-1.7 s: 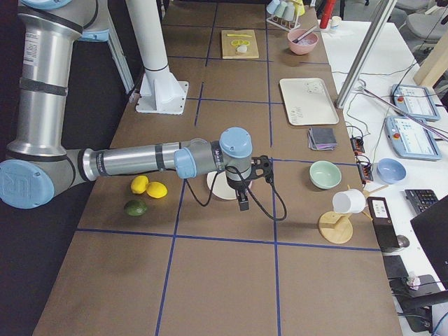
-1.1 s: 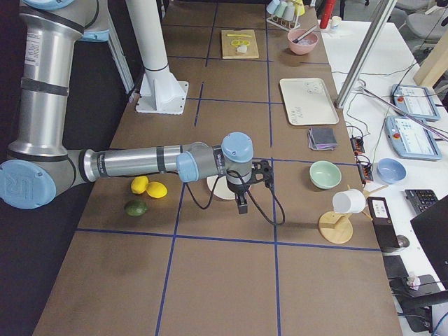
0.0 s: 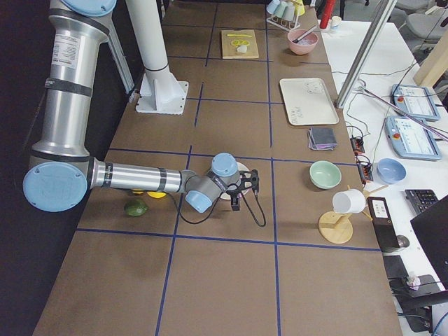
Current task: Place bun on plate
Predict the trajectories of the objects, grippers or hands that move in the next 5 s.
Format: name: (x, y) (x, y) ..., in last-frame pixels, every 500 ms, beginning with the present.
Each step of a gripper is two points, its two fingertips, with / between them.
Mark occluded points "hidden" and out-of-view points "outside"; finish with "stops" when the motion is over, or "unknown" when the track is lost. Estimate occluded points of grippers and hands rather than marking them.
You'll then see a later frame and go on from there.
cream round plate: (230, 181) (230, 179) (231, 177) (237, 154) (244, 130) (247, 110) (240, 101) (235, 98) stops
left gripper: (236, 211)/(236, 203) (233, 207)/(233, 201) (230, 203)/(230, 199) (237, 176)/(237, 172) (243, 149)/(243, 145) (247, 125)/(247, 122) (239, 114)/(239, 111) (234, 110)/(234, 107) (244, 114)/(244, 111) (258, 119)/(258, 116) (251, 167)/(251, 164)

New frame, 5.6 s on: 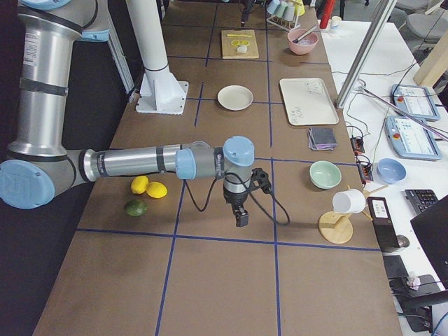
small white bun: (242, 49) (242, 49) (242, 49) (242, 49) (242, 49) (242, 49) (242, 49) (240, 61) (238, 75) (236, 89) (235, 94)
left gripper: (242, 227)/(242, 223) (228, 238)/(228, 234) (227, 240)/(226, 236) stops
right gripper: (242, 27)/(243, 24) (239, 39)/(240, 36) (240, 44)/(241, 41) (242, 49)/(243, 45) (243, 52)/(243, 48) (241, 51)/(242, 48) (240, 51)/(241, 48) (239, 63)/(240, 59) (237, 77)/(238, 74) (236, 91)/(236, 88) (234, 98)/(235, 93)

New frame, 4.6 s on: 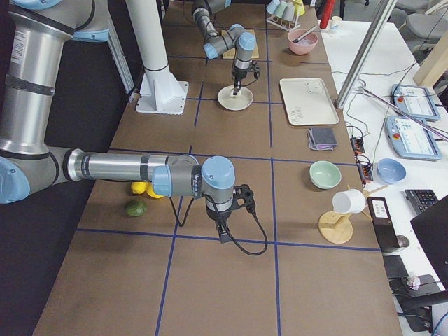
left gripper: (226, 243)/(225, 239) (226, 243)/(225, 239) (226, 243)/(225, 239) (226, 243)/(225, 239) (226, 243)/(225, 239) (226, 243)/(225, 239) (226, 244)/(224, 240) (221, 253)/(220, 249) (223, 255)/(222, 251) (227, 255)/(227, 251) (231, 255)/(230, 251)
right gripper: (235, 95)/(236, 92) (234, 99)/(235, 94) (233, 102)/(234, 96) (237, 99)/(237, 94) (240, 96)/(240, 92) (244, 90)/(244, 87) (247, 72)/(248, 70) (255, 40)/(255, 38) outside outside outside

